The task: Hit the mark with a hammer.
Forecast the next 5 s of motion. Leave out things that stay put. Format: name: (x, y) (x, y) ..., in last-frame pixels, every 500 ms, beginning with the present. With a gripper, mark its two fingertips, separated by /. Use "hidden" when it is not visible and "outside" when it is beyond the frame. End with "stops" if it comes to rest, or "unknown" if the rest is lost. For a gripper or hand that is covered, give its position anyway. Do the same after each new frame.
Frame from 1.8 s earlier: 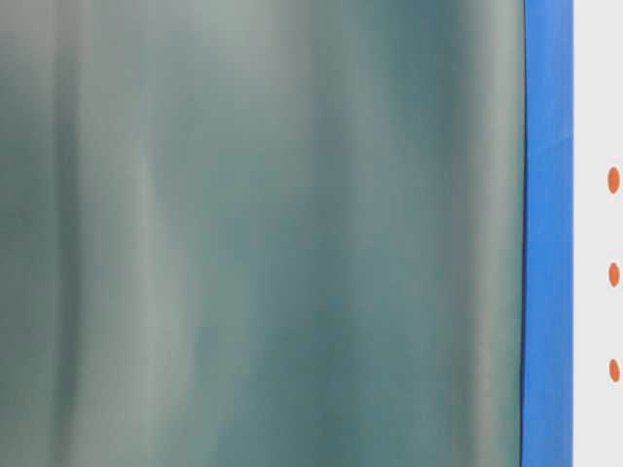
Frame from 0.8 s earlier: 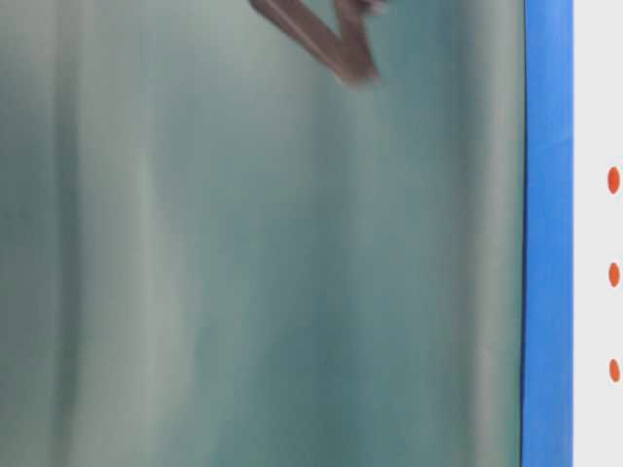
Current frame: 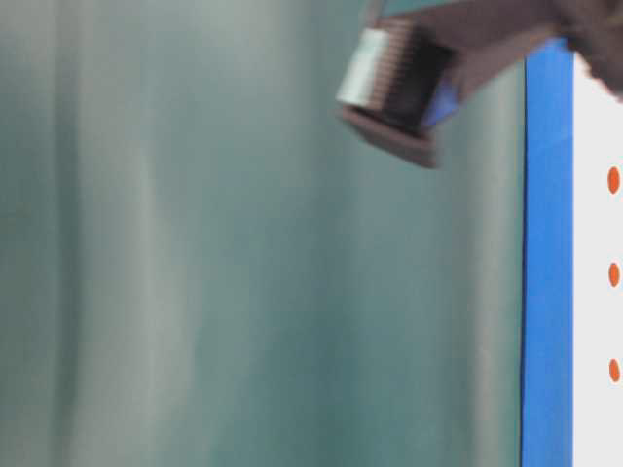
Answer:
wooden mallet: hidden hidden hidden (494, 326) (465, 316) (417, 306) (347, 306) (321, 306) stops
robot's left gripper: outside outside outside outside outside outside outside outside outside outside (264, 384)/(204, 397)
robot's right gripper: outside outside outside (484, 211)/(484, 216) (450, 251)/(448, 249) (415, 265)/(409, 264) (346, 285)/(331, 285) (326, 288)/(310, 288) (319, 289)/(303, 289) (312, 293)/(296, 293) (320, 292)/(304, 291)

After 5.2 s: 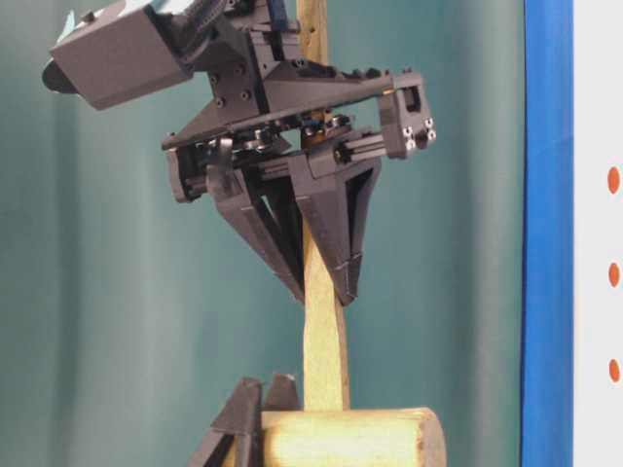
wooden mallet: (325, 306) (332, 306) (355, 313) (414, 321) (411, 318) (405, 315) (404, 300) (409, 265) (413, 230) (414, 222) (411, 236)
robot's left gripper: (243, 388)/(207, 396) (250, 389)/(218, 396) (261, 390)/(233, 397) (296, 396)/(304, 409) (293, 395)/(301, 410) (278, 391)/(285, 407) (277, 391)/(285, 407) (272, 388)/(281, 414) (263, 454)/outside outside outside
robot's right gripper: (329, 289)/(313, 290) (336, 290)/(320, 291) (375, 284)/(289, 282) (363, 258)/(326, 257) (451, 298)/(409, 285) (438, 290)/(428, 287) (441, 286)/(438, 286) (452, 273)/(449, 272) (451, 165)/(449, 165) (446, 148)/(444, 148) (433, 151)/(431, 151)

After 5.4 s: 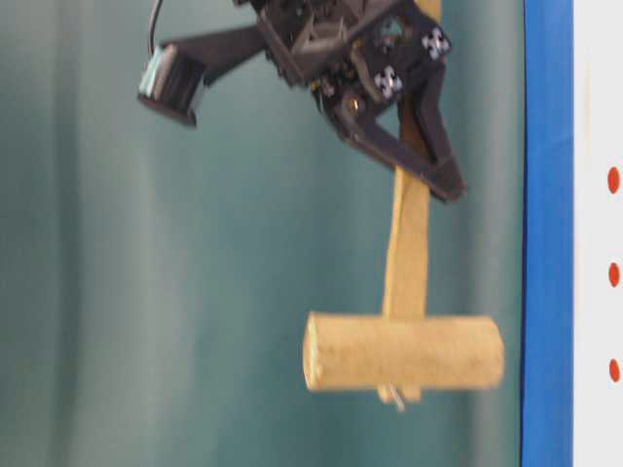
wooden mallet: (409, 248) (455, 282) (529, 273) (418, 204) (470, 179) (517, 160) (472, 120) (469, 90) (493, 106) (425, 104) (406, 162)
robot's right gripper: (437, 189)/(435, 188) (472, 221)/(470, 220) (575, 211)/(572, 210) (438, 127)/(437, 127) (519, 109)/(517, 108) (540, 113)/(538, 113) (391, 27)/(391, 28) (547, 4)/(545, 4) (531, 27)/(529, 27) (435, 25)/(434, 25) (447, 78)/(446, 79)

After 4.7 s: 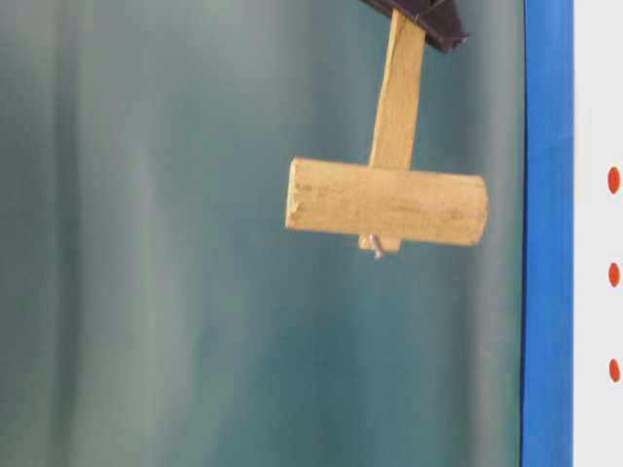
wooden mallet: (397, 102) (412, 205) (418, 273) (419, 274) (419, 274) (418, 274) (417, 274) (430, 278) (468, 291) (454, 292) (444, 292)
robot's left gripper: outside outside outside outside (302, 379)/(300, 404) (322, 346)/(325, 357) (323, 348)/(326, 353) (329, 349)/(332, 354) (365, 362)/(349, 359) (375, 367)/(332, 357) (368, 364)/(322, 353)
robot's right gripper: (435, 35)/(434, 35) (447, 135)/(447, 135) (454, 211)/(453, 211) (452, 212)/(451, 212) (453, 212)/(452, 211) (453, 212)/(452, 211) (451, 212)/(450, 212) (459, 212)/(449, 209) (422, 215)/(390, 212) (462, 229)/(410, 232) (501, 255)/(451, 252)

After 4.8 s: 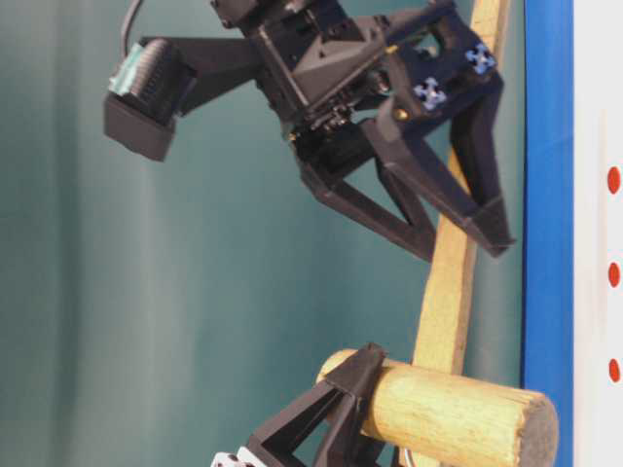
wooden mallet: (445, 292) (442, 292) (443, 287) (468, 274) (469, 213) (463, 146) (463, 141) (519, 155) (585, 231) (616, 375) hidden
robot's left gripper: (370, 364)/(324, 353) (368, 364)/(323, 352) (379, 366)/(341, 351) (405, 381)/(341, 348) (384, 446)/(319, 428) outside outside outside outside outside outside
robot's right gripper: (484, 246)/(427, 247) (474, 256)/(464, 255) (474, 254)/(465, 254) (484, 251)/(474, 251) (483, 152)/(474, 154) (478, 90)/(471, 94) (480, 89)/(475, 90) (543, 59)/(539, 62) outside outside outside

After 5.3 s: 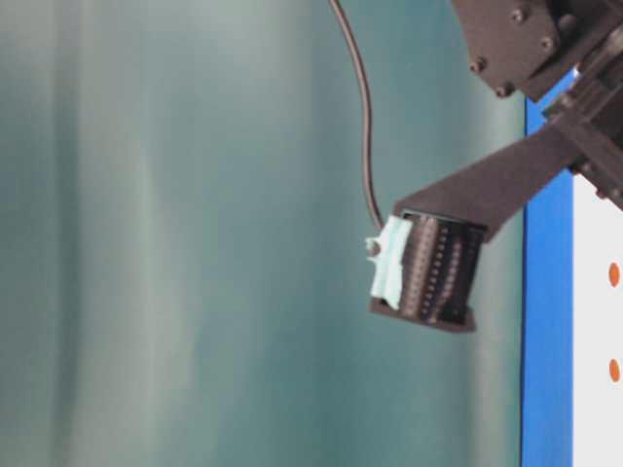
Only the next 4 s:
robot's right gripper: outside outside outside outside (387, 160)/(380, 168) (278, 10)/(286, 46) outside outside outside

